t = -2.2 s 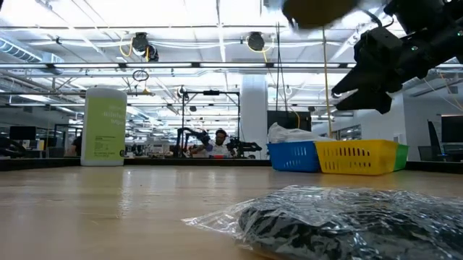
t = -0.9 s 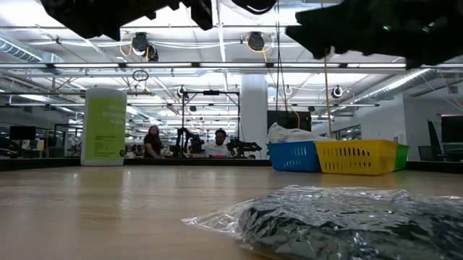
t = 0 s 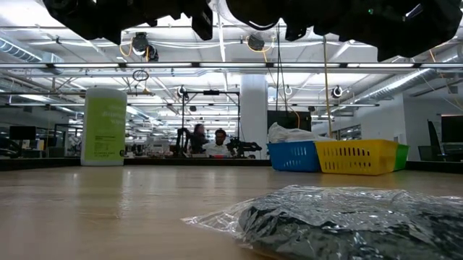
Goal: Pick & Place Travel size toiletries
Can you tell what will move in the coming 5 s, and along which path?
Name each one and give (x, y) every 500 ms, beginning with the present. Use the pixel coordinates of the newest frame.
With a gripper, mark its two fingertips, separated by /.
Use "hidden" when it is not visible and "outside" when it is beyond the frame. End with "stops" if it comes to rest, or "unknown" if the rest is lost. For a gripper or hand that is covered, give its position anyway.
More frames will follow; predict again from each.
round compact in clear wrapper: (253, 5) (256, 25) (322, 95) (352, 123) (353, 130) (347, 142) (345, 149) (344, 149) (344, 149) (344, 149) hidden
black item in clear plastic bag: (351, 225) (351, 225) (351, 225) (351, 225) (351, 225) (351, 225) (351, 225) (332, 209) (307, 190) (297, 177) (310, 176)
yellow plastic basket: (356, 157) (356, 157) (356, 157) (356, 157) (356, 157) (356, 157) (356, 157) (356, 157) (356, 157) (354, 157) (346, 157)
robot's left gripper: outside outside (221, 13)/outside (216, 39)/(223, 29) (216, 40)/(223, 28) (218, 42)/(223, 27) (240, 55)/(236, 26) (303, 162)/(308, 141) (250, 199)/(257, 211) (259, 189)/(266, 195) (277, 179)/(284, 185)
robot's right gripper: outside outside/(270, 0) (322, 86)/(322, 86) (359, 115)/(360, 114) (348, 112)/(356, 112) (337, 96)/(345, 103) (325, 28)/(317, 51) (321, 36)/(316, 60) (321, 37)/(316, 61) (337, 113)/(341, 142) (339, 129)/(344, 162)

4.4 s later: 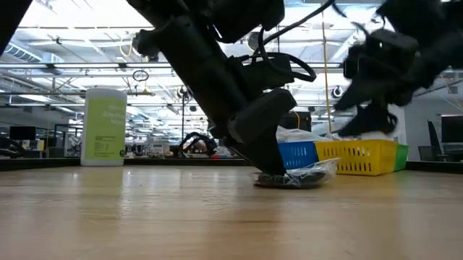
black item in clear plastic bag: (294, 177) (308, 177) (326, 176) (343, 176) (338, 169) (317, 99) (338, 89) (356, 127) (353, 138) stops
yellow plastic basket: (356, 157) (347, 157) (341, 157) stops
blue plastic basket: (299, 156) (292, 156) (287, 157) stops
robot's left gripper: (255, 190)/(262, 197) (273, 182)/(280, 188) (300, 162)/(309, 166) (320, 170)/(330, 173) (325, 161)/(335, 166) outside (232, 38)/(238, 35) (222, 82)/(229, 80) (224, 81)/(232, 80) (228, 56)/(232, 51) (161, 5)/outside
robot's right gripper: (335, 103)/(337, 128) (334, 125)/(339, 158) (345, 137)/(352, 168) (350, 145)/(357, 176) (374, 160)/(375, 169) (347, 60)/(347, 61) (358, 78)/(358, 78) (377, 119)/(378, 119) (342, 96)/(344, 103) (350, 36)/(337, 58) outside

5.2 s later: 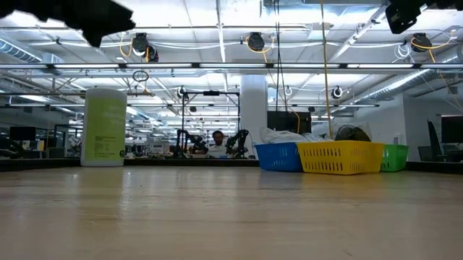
robot's left gripper: (139, 20)/(136, 11) (111, 46)/(107, 37) (107, 58)/(101, 50) (105, 57)/(98, 50) stops
robot's right gripper: outside outside outside outside (396, 23)/(371, 42) (399, 57)/(373, 73) (397, 43)/(372, 60) stops

